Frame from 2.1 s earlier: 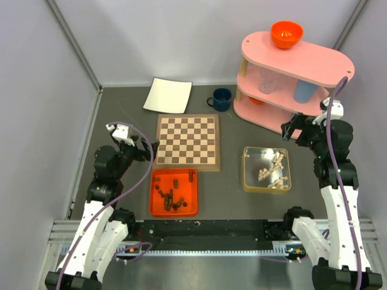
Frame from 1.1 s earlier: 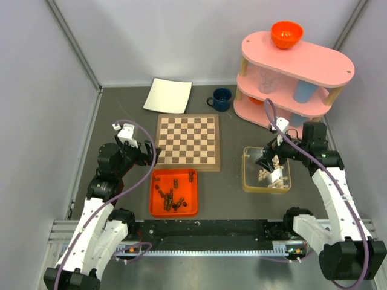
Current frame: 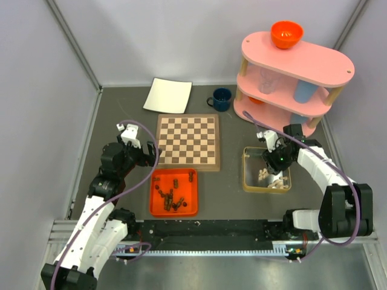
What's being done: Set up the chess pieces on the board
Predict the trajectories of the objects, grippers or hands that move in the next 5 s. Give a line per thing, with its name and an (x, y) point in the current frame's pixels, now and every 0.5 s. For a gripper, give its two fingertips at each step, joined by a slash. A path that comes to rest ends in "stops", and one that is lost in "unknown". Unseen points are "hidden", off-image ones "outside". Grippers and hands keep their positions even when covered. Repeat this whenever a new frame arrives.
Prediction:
light wooden chess piece: hidden hidden (270, 164) (269, 163) (265, 160) (264, 161) (266, 161) hidden (247, 161) hidden hidden
light wooden chess piece: (266, 173) (267, 172) (268, 171) (268, 171) (273, 175) stops
robot's left gripper: (142, 145)/(161, 150) (142, 145)/(161, 150) (143, 145)/(161, 150) (142, 146)/(161, 150) (143, 146)/(161, 150) (144, 146)/(162, 151) (145, 146)/(163, 152) (158, 147)/(173, 154) (158, 146)/(172, 154) (117, 144)/(140, 145) (108, 146)/(132, 144)
robot's right gripper: (269, 172)/(275, 167) (269, 172)/(273, 168) (272, 168)/(273, 167) (273, 163)/(274, 163) (265, 158)/(266, 157) (264, 168)/(265, 167) (273, 162)/(274, 161) (267, 160)/(268, 159) (242, 162)/(242, 160) (212, 158)/(212, 157) (211, 158)/(211, 157)

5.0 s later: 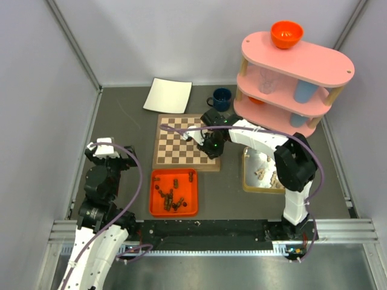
light wooden chess piece: (278, 182) (278, 182) (278, 182) (278, 182) (278, 182) (278, 182) (278, 182) (278, 182) (278, 182) (276, 179) (263, 168)
robot's left gripper: (108, 146)/(132, 144) (107, 146)/(131, 143) (107, 146)/(132, 144) (131, 142)/(152, 147) (154, 149)/(169, 154) (160, 143)/(174, 153) (172, 141)/(184, 154) (166, 139)/(181, 154) stops
robot's right gripper: (211, 157)/(211, 156) (210, 159)/(210, 157) (210, 163)/(212, 155) (216, 152)/(219, 139) (245, 155)/(255, 145) (252, 156)/(262, 146) (260, 165)/(269, 155) (274, 177)/(282, 169) (277, 183)/(283, 178) (280, 182)/(281, 181) (280, 172)/(281, 170)

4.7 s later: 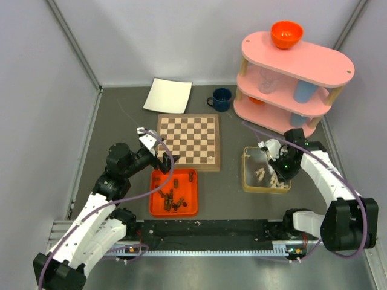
light wooden chess piece: (275, 176) (252, 160) hidden hidden hidden hidden hidden hidden (182, 159) (182, 159) hidden
robot's left gripper: (165, 140)/(180, 155) (162, 140)/(178, 155) (144, 142)/(164, 155) (123, 144)/(147, 151) (122, 143)/(147, 150) (123, 143)/(147, 151) (123, 143)/(147, 151) (123, 143)/(147, 151) (123, 143)/(147, 151) (133, 142)/(156, 152) (168, 142)/(182, 150)
robot's right gripper: (281, 180)/(282, 179) (272, 160)/(273, 159) (203, 146)/(204, 144) (175, 152)/(175, 150) (179, 153)/(179, 151) (181, 158)/(181, 156) (181, 158)/(181, 157) (181, 160)/(181, 157) (178, 161)/(178, 152) (187, 142)/(189, 129) (241, 150)/(246, 139)

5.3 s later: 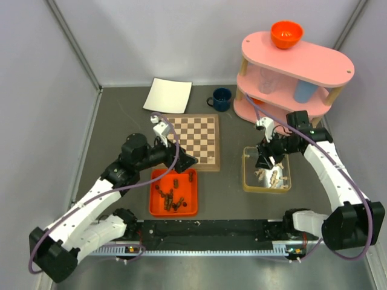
light wooden chess piece: (274, 177) (274, 177) (274, 177) (273, 175) (267, 164) (261, 160) (259, 160) (259, 161) (259, 161) (257, 159) (244, 148)
robot's left gripper: (186, 151)/(198, 160) (197, 156)/(209, 168) (193, 155)/(206, 166) (192, 155)/(204, 167) (192, 155)/(205, 167) (214, 156)/(224, 160) (247, 152)/(256, 148) (252, 162)/(260, 160) (255, 160)/(259, 158) (257, 157)/(257, 157) (242, 145)/(242, 145)
robot's right gripper: (256, 165)/(263, 156) (270, 171)/(277, 166) (271, 177)/(277, 174) (271, 178)/(275, 176) (271, 168)/(273, 167) (263, 164)/(264, 162) stops

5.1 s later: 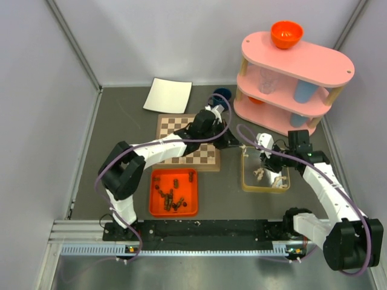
light wooden chess piece: (243, 147) hidden hidden hidden hidden hidden (169, 159) stops
robot's left gripper: (241, 144)/(241, 144) (196, 139)/(196, 139) (165, 155)/(165, 155) (164, 158)/(164, 158) (167, 159)/(168, 159) (167, 158)/(169, 158) (164, 158)/(172, 158) (152, 141)/(173, 142) (142, 140)/(164, 145) (143, 144)/(164, 150) (142, 144)/(163, 150)
robot's right gripper: (261, 165)/(262, 162) (264, 169)/(266, 166) (264, 171)/(270, 164) (264, 170)/(270, 163) (265, 170)/(270, 163) (264, 170)/(270, 163) (264, 170)/(270, 163) (263, 168)/(271, 158) (262, 170)/(269, 163) (259, 174)/(263, 169) (255, 177)/(260, 173)

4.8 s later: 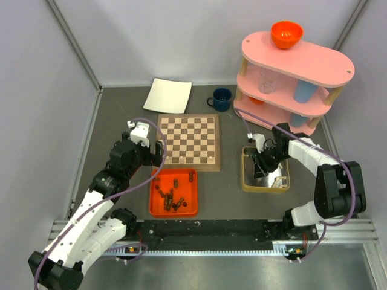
light wooden chess piece: hidden hidden hidden hidden hidden (257, 171) hidden (255, 158) (247, 165) stops
robot's left gripper: (142, 144)/(163, 150) (142, 144)/(163, 150) (141, 144)/(162, 150) (141, 144)/(162, 150) (141, 145)/(162, 150) (141, 145)/(162, 150) (145, 145)/(166, 152) (188, 152)/(198, 156) (225, 156)/(234, 154) (240, 163)/(247, 161) (245, 167)/(249, 167)
robot's right gripper: (254, 178)/(259, 174) (254, 174)/(261, 170) (250, 173)/(256, 167) (254, 173)/(257, 170) (257, 172)/(260, 168) (257, 171)/(260, 168) (259, 169)/(260, 168) (255, 164)/(256, 162) (248, 171)/(248, 169) stops

